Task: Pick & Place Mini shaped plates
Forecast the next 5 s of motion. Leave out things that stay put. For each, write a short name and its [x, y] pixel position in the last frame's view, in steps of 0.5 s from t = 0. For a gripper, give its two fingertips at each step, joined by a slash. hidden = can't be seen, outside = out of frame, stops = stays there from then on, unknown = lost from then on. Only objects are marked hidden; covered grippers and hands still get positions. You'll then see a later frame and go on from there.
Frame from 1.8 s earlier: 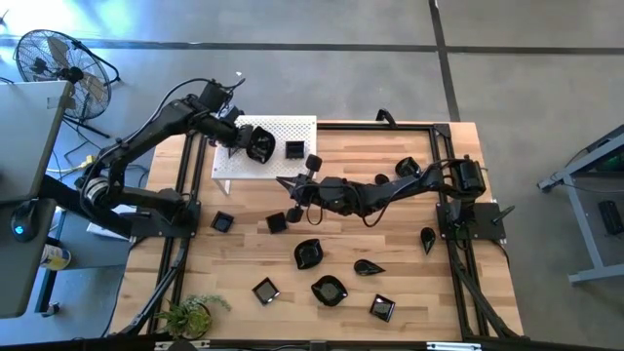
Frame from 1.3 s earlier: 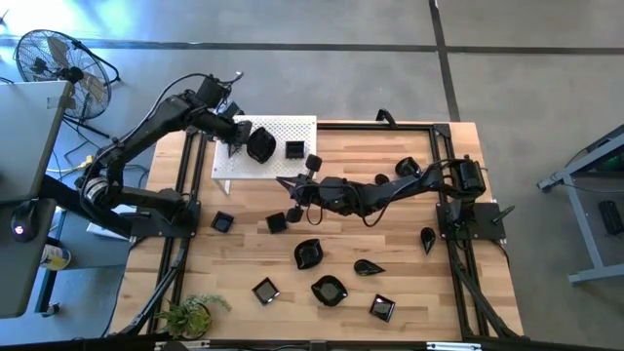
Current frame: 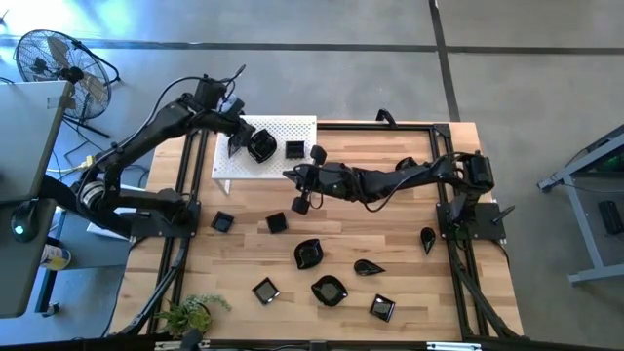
black square dish: [382, 308] [382, 308] [382, 308] [382, 308] [382, 308] [382, 308] [382, 308] [373, 302] [365, 297] stops
robot's left gripper: [255, 128]/[255, 128] [257, 131]/[257, 131] [258, 133]/[258, 133] [265, 172]/[265, 172] [267, 188]/[267, 188] stops
robot's right gripper: [284, 173]/[284, 173] [284, 173]/[284, 173] [293, 179]/[293, 179] [296, 214]/[298, 206] [330, 248]/[331, 240] [383, 307]/[387, 295] [384, 303]/[387, 295] [383, 298]/[383, 297] [353, 243]/[353, 242] [368, 294]/[369, 288] [372, 302]/[370, 294]

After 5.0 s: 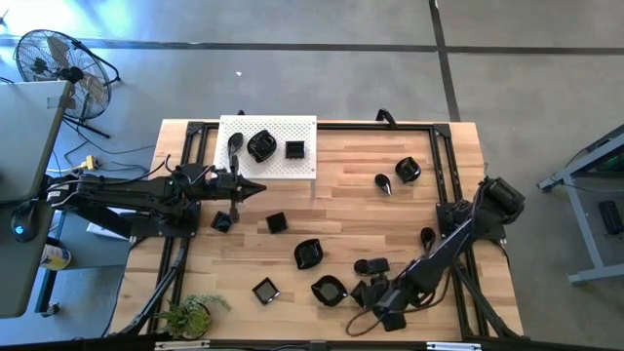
robot's right gripper: [372, 302]/[370, 294] [372, 305]/[369, 299] [371, 305]/[370, 303] [371, 305]/[370, 303] [363, 302]/[362, 301] [350, 292]/[350, 292] [355, 291]/[355, 285] [354, 289]/[353, 284] [358, 293]/[357, 288] [369, 312]/[367, 305] [367, 313]/[364, 306]

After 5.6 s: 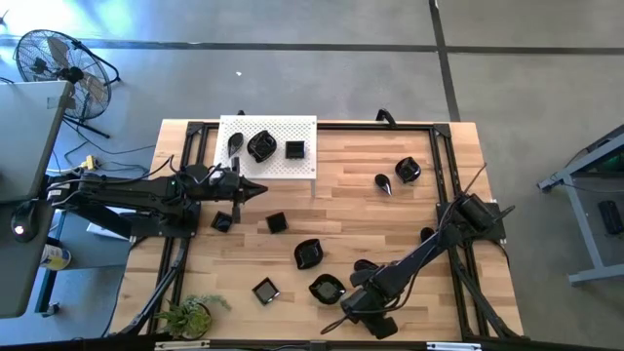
black square dish: hidden hidden [321, 245] [309, 138] [303, 142] [298, 146] [293, 149] stops
robot's left gripper: [268, 189]/[268, 189] [268, 181]/[268, 181] [262, 160]/[262, 160] [261, 159]/[261, 159] [261, 158]/[261, 158] [261, 158]/[261, 158] [261, 158]/[261, 158] [262, 160]/[262, 160] [264, 166]/[264, 166] [266, 174]/[266, 174] [263, 189]/[263, 189]
robot's right gripper: [369, 315]/[368, 312] [366, 312]/[366, 312] [325, 237]/[325, 237] [317, 141]/[317, 141] [309, 144]/[309, 145] [303, 147]/[303, 147] [302, 146]/[305, 146] [302, 149]/[302, 149] [316, 174]/[316, 174] [336, 180]/[336, 180] [337, 180]/[337, 180]

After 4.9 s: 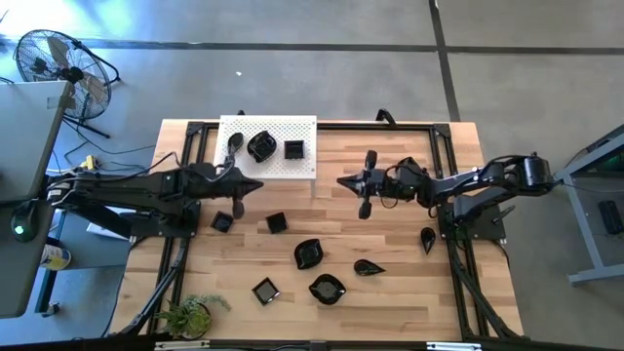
robot's left gripper: [264, 184]/[264, 184] [261, 207]/[261, 207] [262, 216]/[262, 222] [269, 221]/[270, 227] [277, 218]/[278, 225] [284, 218]/[285, 225] [296, 220]/[297, 226] [298, 224]/[298, 224] [293, 230]/[293, 230] [286, 234]/[286, 234] [284, 234]/[286, 238]

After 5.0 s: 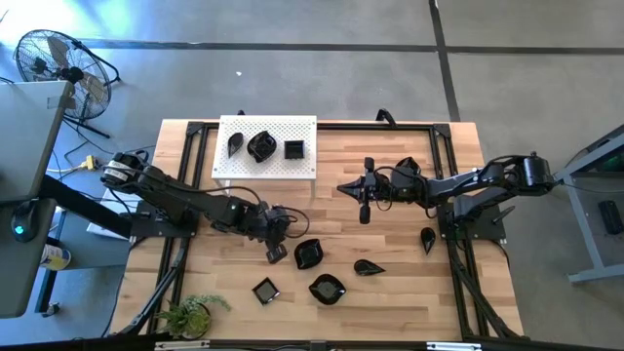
robot's left gripper: [284, 234]/[286, 238] [284, 232]/[287, 240] [289, 234]/[293, 242] [292, 245]/[296, 252] [290, 242]/[296, 252] [290, 239]/[297, 251] [296, 238]/[302, 247] [296, 241]/[301, 247] [301, 244]/[302, 246] [302, 246]/[302, 246] [306, 243]/[308, 248]

